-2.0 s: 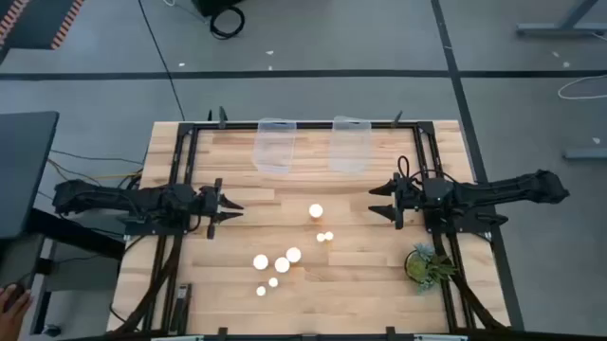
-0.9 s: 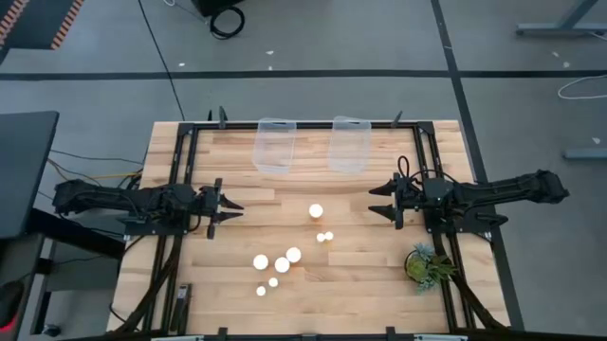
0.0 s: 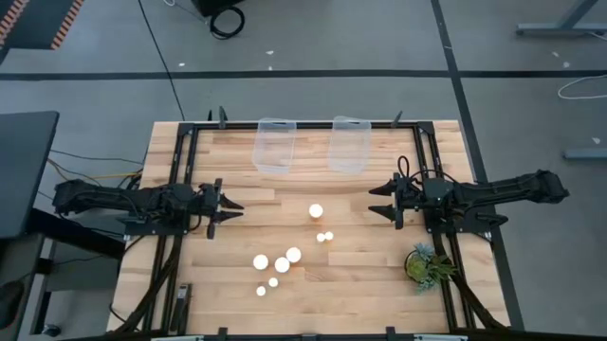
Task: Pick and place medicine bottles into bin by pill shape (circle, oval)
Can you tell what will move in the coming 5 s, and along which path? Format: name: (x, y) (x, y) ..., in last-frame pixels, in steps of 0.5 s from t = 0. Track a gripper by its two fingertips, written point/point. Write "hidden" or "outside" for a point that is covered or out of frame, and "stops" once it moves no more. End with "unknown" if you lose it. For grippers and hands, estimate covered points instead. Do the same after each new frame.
robot's left gripper: (244, 209)/(244, 214) (245, 207)/(244, 211) (250, 200)/(250, 204) (267, 196)/(268, 200) (287, 194)/(290, 200) (293, 196)/(298, 209) (304, 202)/(307, 217) (310, 203)/(312, 218) (319, 202)/(321, 218) (319, 206)/(321, 221) (318, 207)/(319, 219)

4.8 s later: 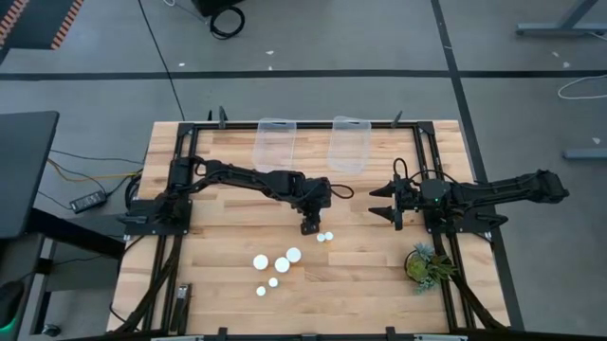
amber medicine bottle with white cap: hidden hidden (313, 193) (310, 174) hidden hidden hidden hidden hidden hidden (284, 137)
robot's left gripper: (318, 207)/(320, 221) (317, 203)/(318, 215) (316, 190)/(318, 202) (314, 167)/(318, 179) (296, 136)/(301, 147) (278, 124)/(285, 132) (278, 122)/(286, 129) (280, 129)/(289, 135) (281, 127)/(290, 132) (282, 132)/(291, 138) (282, 129)/(293, 138)

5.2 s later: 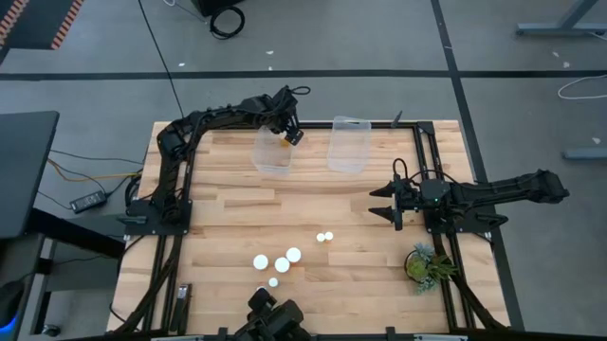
robot's left gripper: (283, 125)/(294, 134) (285, 124)/(295, 136) (292, 165)/(295, 181) (290, 191)/(292, 208) (291, 207)/(293, 225) (291, 224)/(293, 243) (294, 241)/(297, 260) (273, 246)/(278, 266) (260, 258)/(266, 277) (242, 263)/(249, 281) (243, 259)/(250, 277)

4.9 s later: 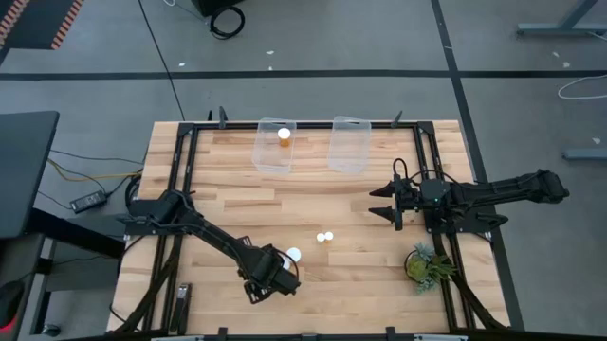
robot's left gripper: (241, 262)/(248, 280) (250, 254)/(256, 272) (254, 254)/(259, 272) (256, 253)/(261, 271) (257, 254)/(260, 267) (257, 240)/(261, 252) (263, 217)/(265, 229) (271, 196)/(274, 208) (288, 160)/(291, 172) (279, 136)/(284, 146) (268, 145)/(274, 155)

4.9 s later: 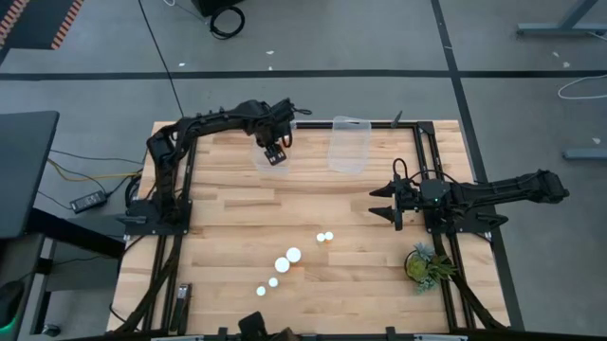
robot's left gripper: (269, 144)/(275, 153) (266, 150)/(271, 160) (263, 154)/(269, 163) (260, 155)/(265, 165) (260, 155)/(265, 165) stops

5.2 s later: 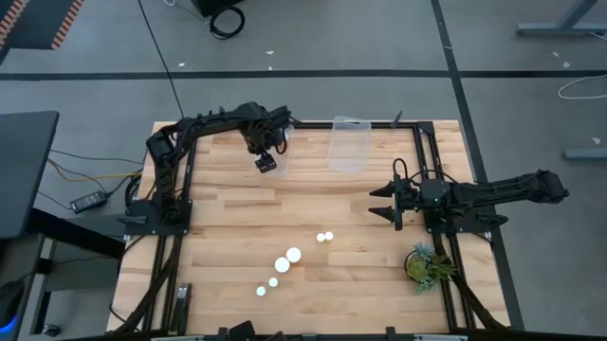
robot's left gripper: (258, 153)/(264, 166) (269, 138)/(276, 152) (283, 130)/(289, 145) (292, 148)/(297, 164) (306, 167)/(308, 185) (314, 181)/(316, 199) (318, 191)/(319, 209) (319, 201)/(318, 219) (320, 212)/(317, 230) (323, 224)/(319, 241) (320, 230)/(317, 247)

